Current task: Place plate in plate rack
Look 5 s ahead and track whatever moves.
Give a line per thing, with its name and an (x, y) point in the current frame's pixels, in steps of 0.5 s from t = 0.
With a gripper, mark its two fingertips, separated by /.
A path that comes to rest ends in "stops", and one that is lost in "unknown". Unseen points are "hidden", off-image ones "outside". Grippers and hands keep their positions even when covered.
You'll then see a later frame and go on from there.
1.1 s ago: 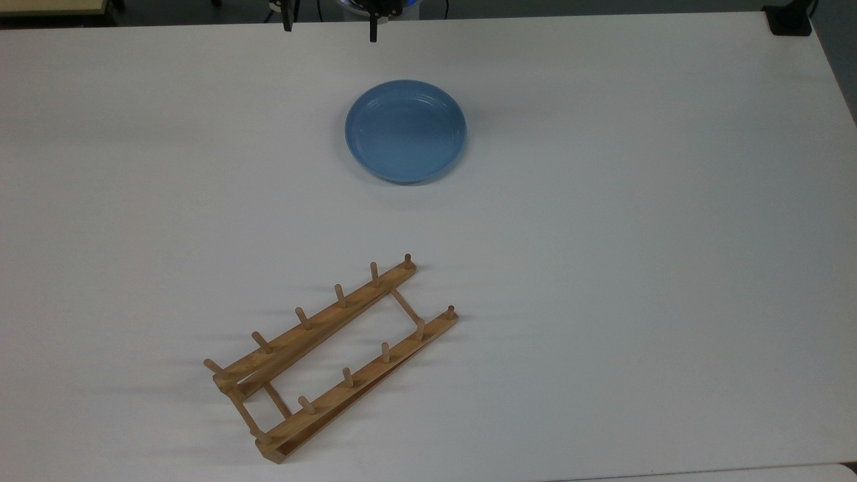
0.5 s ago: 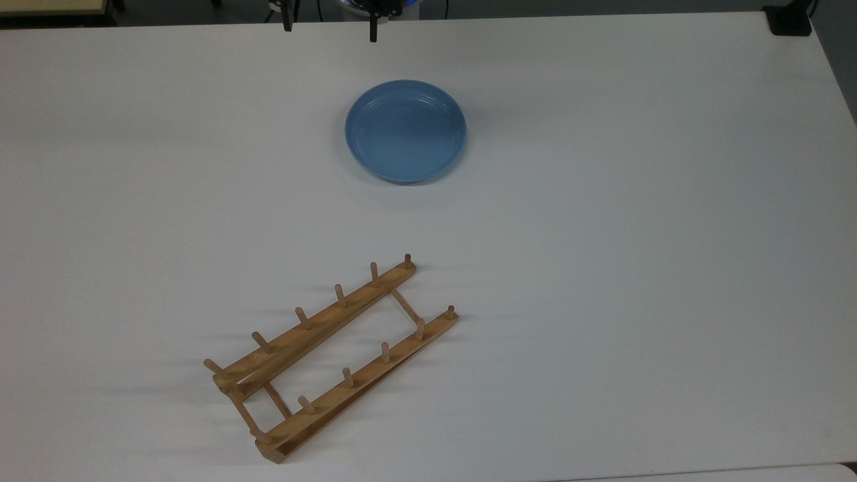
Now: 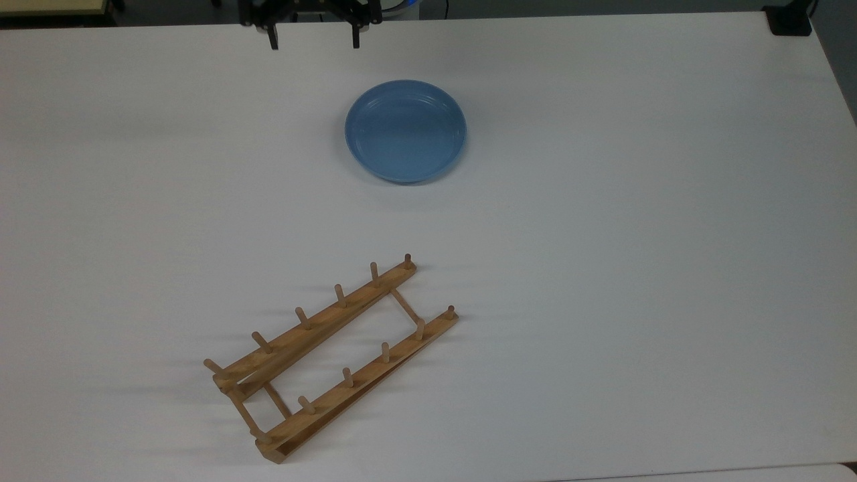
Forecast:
blue plate: (406, 131) (406, 131) (407, 133) (409, 138) (410, 143) (369, 201) (324, 264) (306, 303) (329, 321) (342, 331) (343, 327)
gripper: (280, 43)/(354, 43) (307, 117)/(366, 103) (339, 151)/(370, 142) (353, 152)/(357, 151) (337, 141)/(340, 140) (301, 157)/(305, 158) (236, 206)/(240, 208) (237, 245)/(241, 247) (265, 268)/(269, 270) (266, 276)/(281, 282) (261, 247)/(336, 282)

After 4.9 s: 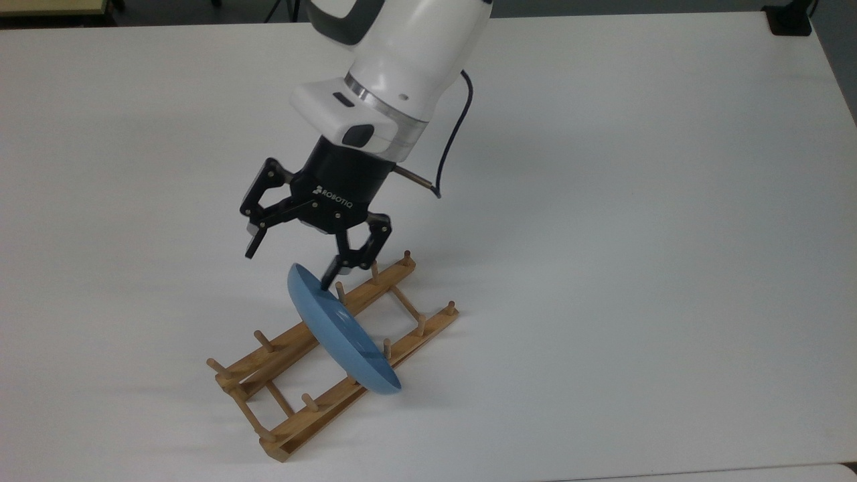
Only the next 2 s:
gripper: (252, 257)/(317, 286) (274, 209)/(349, 249) (301, 124)/(376, 157) (277, 39)/(354, 55) (276, 25)/(352, 41)

